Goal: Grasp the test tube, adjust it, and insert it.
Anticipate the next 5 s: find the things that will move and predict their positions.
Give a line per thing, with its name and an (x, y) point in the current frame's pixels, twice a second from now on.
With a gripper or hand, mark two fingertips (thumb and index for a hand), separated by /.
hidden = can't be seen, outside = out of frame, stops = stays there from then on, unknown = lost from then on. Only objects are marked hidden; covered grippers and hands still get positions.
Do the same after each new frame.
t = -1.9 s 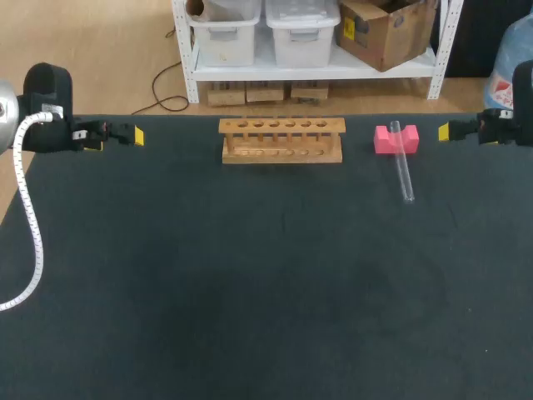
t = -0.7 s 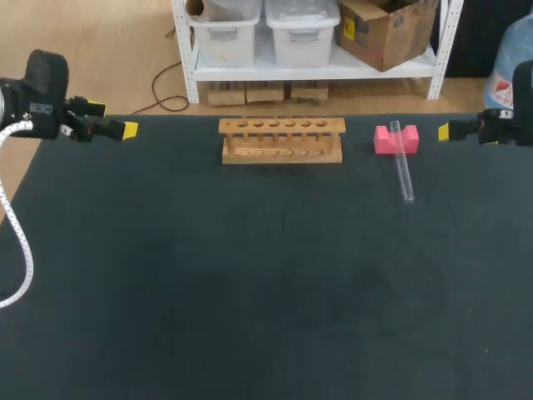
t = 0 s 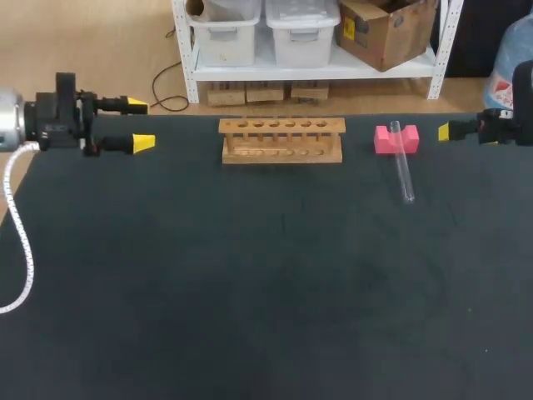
robot's left gripper: (148, 109)/(153, 139) (169, 110)/(173, 136) (165, 112)/(170, 139) stops
robot's right gripper: (443, 136)/(481, 138) (443, 136)/(481, 138) (443, 136)/(481, 138) (443, 136)/(481, 138) (445, 139)/(484, 137) (435, 130)/(477, 124) (422, 141)/(466, 130) (403, 150)/(449, 139) (393, 160)/(440, 149) (380, 160)/(426, 151) (378, 163)/(423, 156)

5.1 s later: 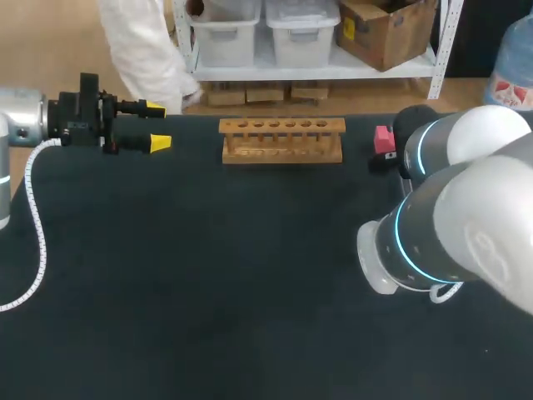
clear glass test tube: (402, 162) (402, 162) (402, 162) (404, 162) (406, 158) (400, 146) (377, 131) (340, 129) (319, 132) (314, 133) (313, 134)
robot's right gripper: (378, 165)/(422, 158) (383, 170)/(419, 165) (394, 172)/(416, 170) (402, 173)/(412, 172) (404, 173)/(414, 172) (404, 161)/(415, 159) (372, 142)/(384, 140) (331, 141)/(342, 140) (318, 144)/(329, 143) (313, 145)/(323, 144) (311, 148)/(321, 147)

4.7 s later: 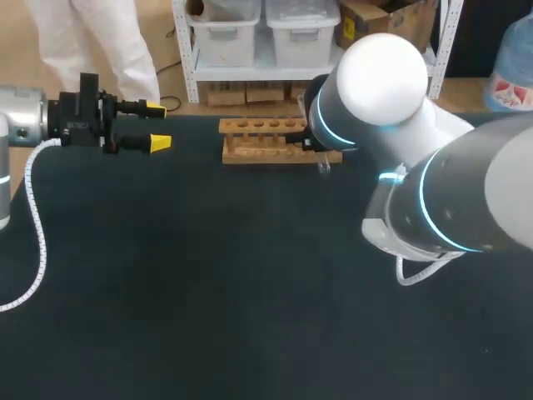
clear glass test tube: (313, 133) (313, 135) (312, 137) (316, 134) (326, 127) (341, 114) (342, 111) (342, 113) stops
hand on the left: outside outside outside outside (41, 1)/(37, 6) (47, 17)/(53, 39) (247, 27)/(256, 64) (343, 99)/(347, 123) (336, 91)/(335, 117) (183, 69)/(178, 86) (64, 42)/(63, 56)
hand on the right: outside outside outside outside outside (132, 11)/(139, 7) (188, 46)/(197, 48) outside (233, 18)/(242, 19) (189, 25)/(197, 28) outside
robot's right gripper: (312, 146)/(323, 145) (310, 149)/(320, 148) (310, 155)/(320, 154) (310, 155)/(320, 154) (322, 144)/(333, 144) (336, 132)/(348, 131) stops

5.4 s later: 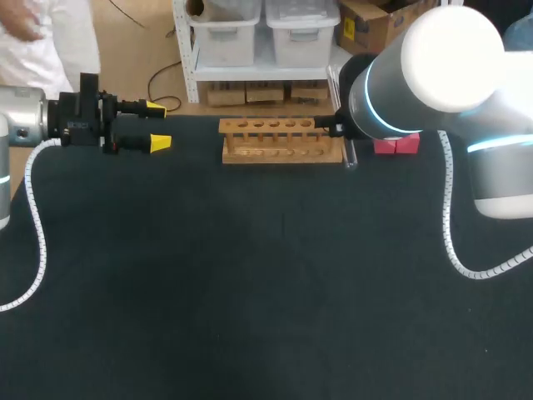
clear glass test tube: (341, 117) (329, 126) (319, 131) (313, 131) (310, 131) (311, 130) (311, 129) (321, 121) (333, 115) stops
hand on the left: (38, 20)/(42, 38) outside outside outside outside outside (59, 13)/(63, 30) (83, 31)/(86, 46) (119, 41)/(121, 57) (173, 46)/(177, 66) (280, 66)/(288, 92)
hand on the right: outside outside outside outside outside outside outside outside (207, 37)/(217, 40) (207, 33)/(216, 37) (223, 23)/(231, 28)
robot's right gripper: (338, 132)/(350, 132) (327, 140)/(338, 139) (315, 148)/(325, 147) (311, 148)/(322, 147) (307, 149)/(317, 148) (306, 152)/(316, 151) (306, 146)/(317, 146) (321, 134)/(332, 134) (331, 130)/(343, 129) stops

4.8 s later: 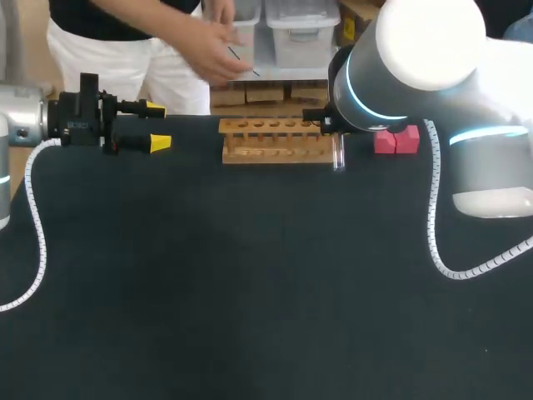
clear glass test tube: (335, 114) (336, 113) (334, 116) (334, 115) (329, 118) (324, 122) (318, 124) (315, 124) (313, 126) stops
hand on the left: (243, 43)/(252, 68) (335, 100)/(343, 128) (333, 100)/(343, 130) (180, 50)/(172, 63) outside outside outside outside outside outside outside
hand on the right: (217, 30)/(226, 35) (232, 13)/(239, 17) (242, 22)/(250, 28) (207, 26)/(215, 31) outside outside outside outside outside outside outside
robot's right gripper: (331, 130)/(343, 130) (331, 130)/(343, 130) (332, 130)/(343, 130) (331, 130)/(343, 130) (332, 132)/(343, 132) (326, 139)/(337, 138) (319, 141)/(330, 140) (315, 140)/(326, 139) (312, 142)/(322, 141) (309, 149)/(319, 148) (309, 152)/(319, 151)

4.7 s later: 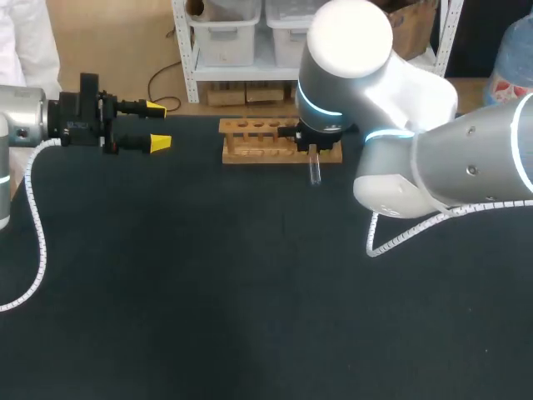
clear glass test tube: (311, 134) (315, 125) (319, 115) (323, 107) (326, 107) (326, 107) (324, 100) (319, 87) (316, 77) (315, 73) (313, 74)
robot's right gripper: (308, 150)/(319, 150) (308, 149)/(319, 148) (310, 138)/(320, 138) (318, 125)/(329, 125) (321, 126)/(332, 126) (321, 126)/(332, 126) (322, 118)/(334, 119) (311, 107)/(322, 109) (308, 92)/(319, 93) (309, 86)/(320, 87) (306, 86)/(317, 87)

